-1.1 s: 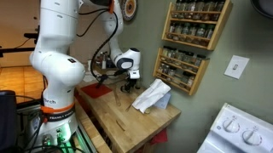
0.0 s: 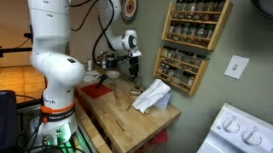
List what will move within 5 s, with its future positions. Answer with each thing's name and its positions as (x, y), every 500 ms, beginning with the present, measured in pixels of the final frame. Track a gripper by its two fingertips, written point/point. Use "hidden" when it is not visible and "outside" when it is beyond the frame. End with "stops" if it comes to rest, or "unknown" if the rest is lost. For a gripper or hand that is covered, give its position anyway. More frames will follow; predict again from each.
small glass spice jar: (136, 92) (136, 92) (136, 92) (136, 92) (136, 92) (136, 92) (134, 90) (132, 88) (131, 86) (129, 86) (128, 85)
gripper: (135, 79)/(137, 77) (135, 81)/(137, 76) (138, 86)/(137, 81) (138, 89)/(136, 84) (137, 92)/(135, 89) (137, 92)/(135, 90) (133, 91)/(133, 87) (131, 88)/(131, 84) (128, 87)/(130, 83) (126, 83)/(128, 79) (123, 82)/(126, 79)

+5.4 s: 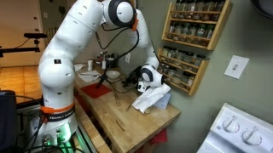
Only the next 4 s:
gripper: (122, 83)/(125, 80) (122, 85)/(126, 83) (123, 86)/(126, 84) (123, 86)/(127, 84) (125, 88)/(132, 84) (130, 83)/(136, 79) (133, 81)/(137, 75) (136, 74)/(136, 67) (137, 67)/(133, 61)

